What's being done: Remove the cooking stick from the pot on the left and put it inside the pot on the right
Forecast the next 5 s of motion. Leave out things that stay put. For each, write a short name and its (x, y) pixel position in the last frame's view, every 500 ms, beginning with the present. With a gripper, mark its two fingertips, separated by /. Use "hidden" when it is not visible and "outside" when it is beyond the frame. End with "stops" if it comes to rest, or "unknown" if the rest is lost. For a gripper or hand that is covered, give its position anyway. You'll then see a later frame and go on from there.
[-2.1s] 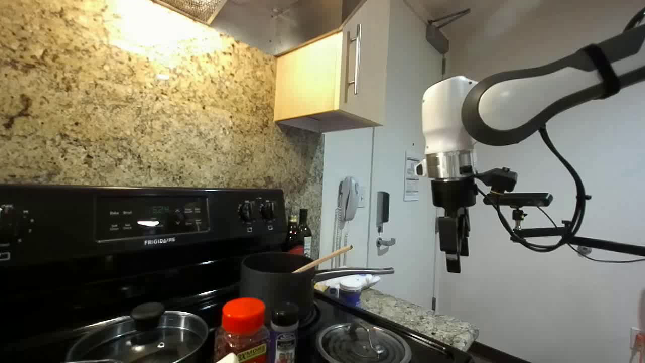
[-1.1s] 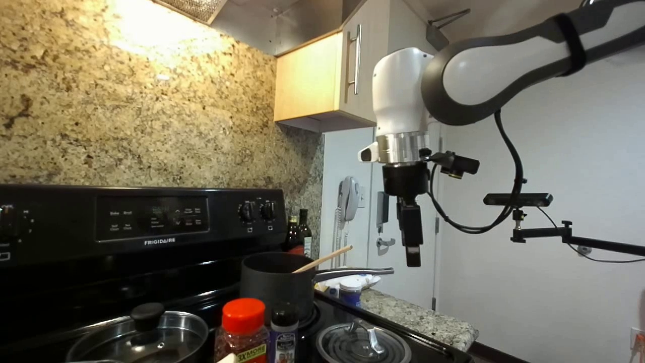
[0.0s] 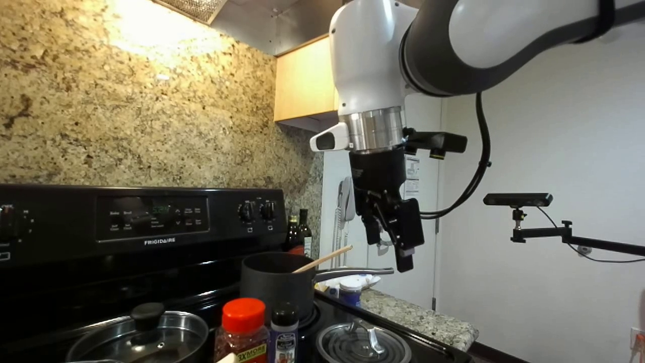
gripper: (376, 243)/(404, 268) (305, 290)/(334, 325) (290, 312)/(325, 347) (252, 334)/outside (237, 343)/outside (270, 331)/outside (269, 353)/outside (233, 348)/outside outside outside outside

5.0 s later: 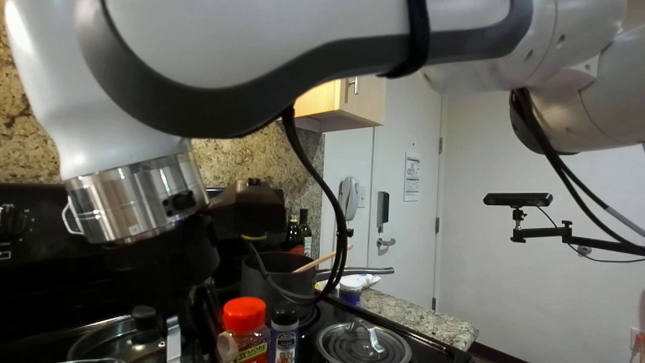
wooden cooking stick: (226, 350) (228, 357) (227, 359) (227, 359) (227, 359) (226, 358) (204, 349) (143, 310) (177, 232) (258, 209) (295, 224)
gripper: outside outside (222, 356)/outside (218, 331)/outside (216, 354)/outside outside (214, 361)/outside (252, 271)/(251, 286) (283, 202)/(280, 211) (330, 195)/(327, 201) (357, 213)/(354, 219)

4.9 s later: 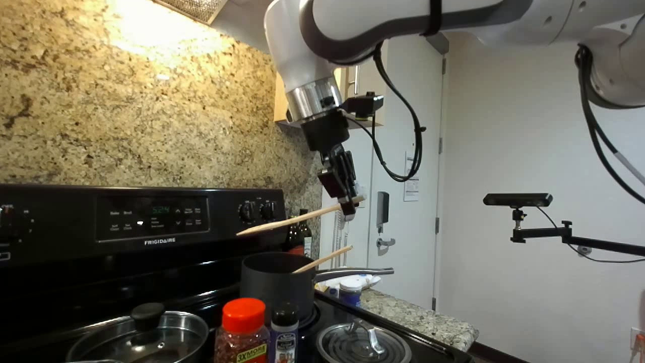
wooden cooking stick: (294, 220) (296, 235) (299, 235) (308, 239) (303, 259) (301, 262) (300, 266) stops
gripper: (354, 207)/(351, 213) (354, 223)/(351, 230) (354, 224)/(351, 230) (359, 226)/(355, 232) (349, 242)/(345, 248) (341, 245)/(337, 252) (337, 249)/(330, 260) (327, 235)/(312, 254) (290, 211)/(269, 227) (318, 195)/(297, 210) (357, 209)/(332, 223)

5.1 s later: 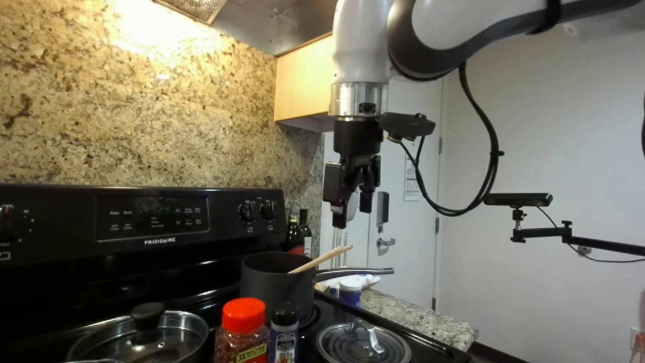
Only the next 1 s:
gripper: (365, 212)/(340, 226) (382, 215)/(375, 233) (384, 223)/(395, 239)

